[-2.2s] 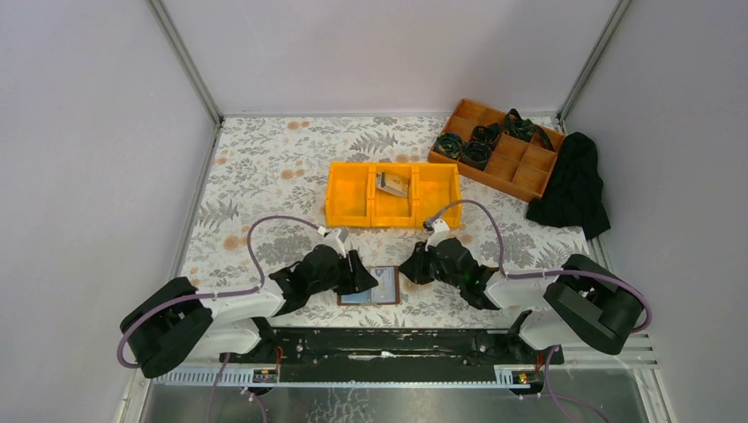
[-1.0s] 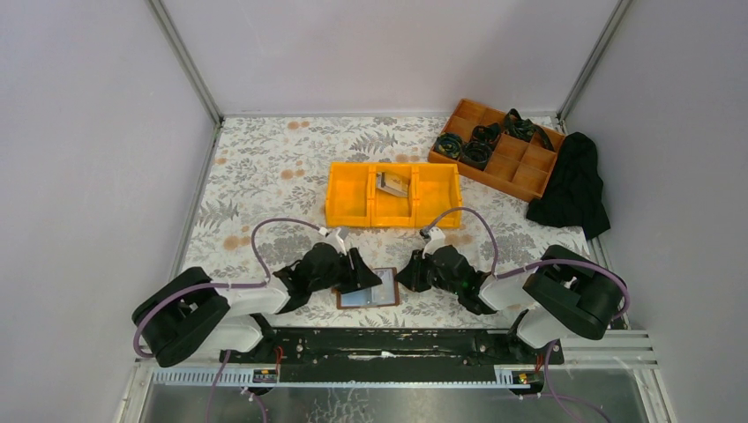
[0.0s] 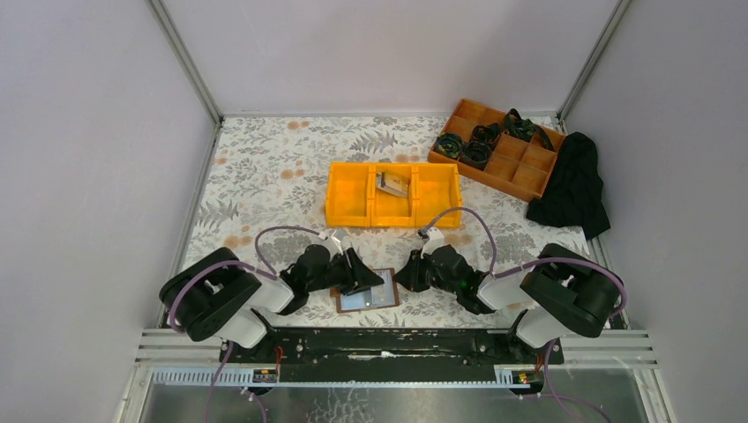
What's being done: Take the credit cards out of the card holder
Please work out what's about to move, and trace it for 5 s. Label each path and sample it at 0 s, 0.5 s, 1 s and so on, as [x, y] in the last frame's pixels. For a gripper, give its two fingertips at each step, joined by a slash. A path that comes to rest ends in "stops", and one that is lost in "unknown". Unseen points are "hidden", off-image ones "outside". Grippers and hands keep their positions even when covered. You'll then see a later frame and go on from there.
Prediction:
silver-white credit card: [381, 290] [381, 290] [375, 283] [371, 278] [366, 276] [358, 271] [354, 257] [356, 251] [358, 253] [358, 254] [365, 258]
robot's left gripper: [377, 284]/[384, 280] [384, 284]/[389, 280] [377, 276]/[378, 275] [372, 270]/[373, 270] [367, 271]/[369, 270] [358, 262]/[358, 262] [354, 249]/[354, 249] stops
robot's right gripper: [393, 277]/[395, 277] [394, 277]/[396, 277] [398, 276]/[400, 276] [401, 276]/[402, 276] [395, 275]/[397, 274] [394, 274]/[396, 273] [384, 272]/[395, 267] [376, 277]/[381, 269] [367, 268]/[370, 262] [368, 264]/[368, 264] [377, 261]/[377, 261]

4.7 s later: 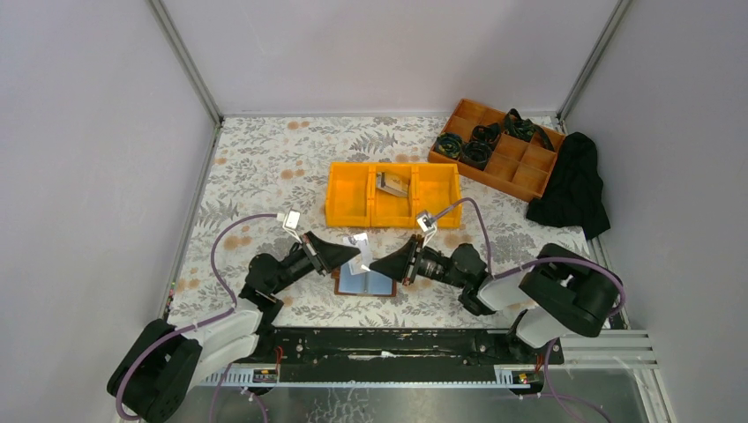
silver-white credit card: [359, 254] [370, 261] [378, 281] [380, 287] [381, 287] [381, 287] [380, 281] [379, 272] stops
robot's left gripper: [358, 248]/[358, 248] [358, 250]/[360, 252] [366, 259]/[366, 261] [372, 268]/[371, 272] [371, 265]/[372, 271] [374, 270]/[374, 273] [375, 274]/[375, 274] [368, 256]/[368, 256] [367, 251]/[367, 251] [368, 252]/[367, 257] [373, 259]/[371, 265]
robot's right gripper: [371, 264]/[371, 264] [382, 263]/[382, 263] [394, 288]/[394, 288] [395, 293]/[395, 293] [397, 293]/[397, 293] [397, 293]/[397, 293] [396, 293]/[396, 293] [395, 285]/[398, 275] [385, 282]/[386, 274] [383, 276]/[383, 276] [387, 284]/[387, 284]

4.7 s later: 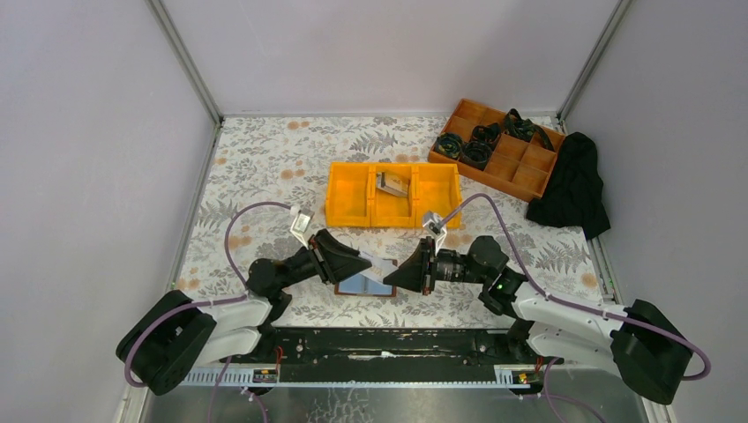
silver-white credit card: [378, 269] [380, 272] [381, 273] [376, 262] [353, 242] [325, 243] stops
robot's left gripper: [372, 257]/[371, 261] [373, 261]/[372, 264] [373, 261]/[373, 264] [371, 258]/[371, 258] [343, 235]/[343, 235] [313, 237]/[313, 237] stops
robot's right gripper: [384, 279]/[384, 279] [389, 285]/[389, 285] [390, 282]/[390, 282] [388, 278]/[396, 263] [389, 273]/[407, 260] [337, 270]/[365, 251] [330, 277]/[357, 257] [340, 281]/[367, 264] [351, 278]/[359, 273] [361, 275]/[361, 275] [362, 265]/[385, 255]

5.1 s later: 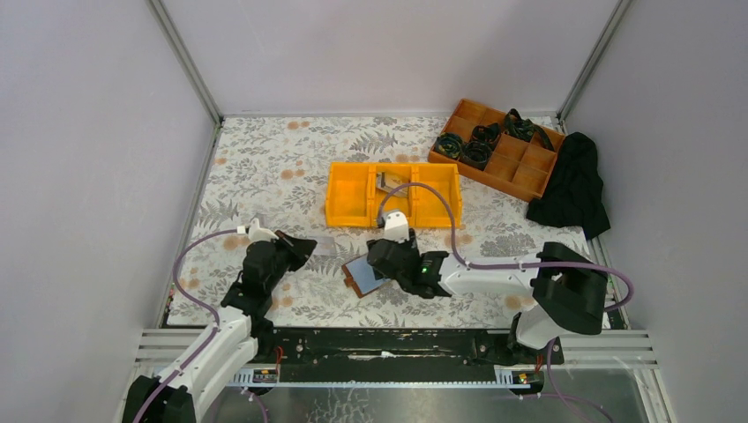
silver-white credit card: [320, 247] [326, 247] [333, 237] [341, 204] [379, 175] [393, 167] [395, 177] [395, 184] stops
robot's left gripper: [314, 240]/[314, 240] [321, 241]/[321, 241] [326, 237]/[326, 237] [334, 198]/[334, 198] [379, 157]/[379, 157] [389, 153]/[389, 153] [391, 164]/[391, 164] [389, 176]/[389, 176] [391, 173]/[391, 173] [389, 174]/[393, 172] [378, 169]/[386, 166]
robot's right gripper: [377, 260]/[401, 252] [391, 259]/[402, 256] [400, 259]/[400, 259] [423, 250]/[423, 250] [427, 259]/[427, 259] [434, 263]/[434, 263] [435, 266]/[435, 266] stops

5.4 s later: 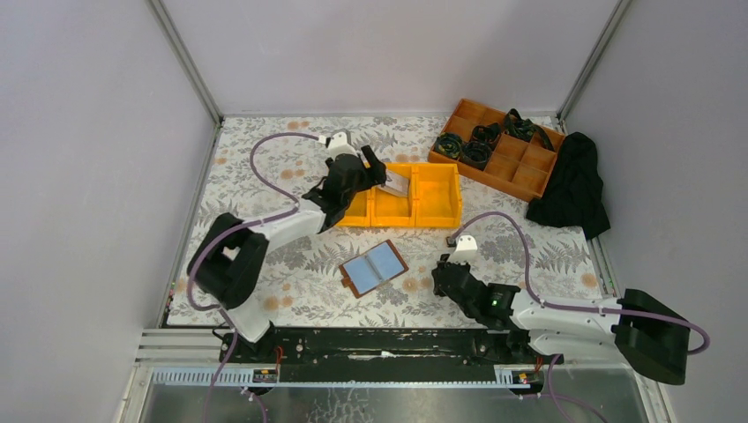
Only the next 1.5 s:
robot's left gripper: [358, 170]/[382, 162] [335, 203]/[363, 194] [324, 231]/[350, 223] [325, 234]/[352, 227]
robot's right gripper: [434, 271]/[434, 271] [420, 275]/[427, 273] [396, 271]/[422, 266] [394, 272]/[425, 266]

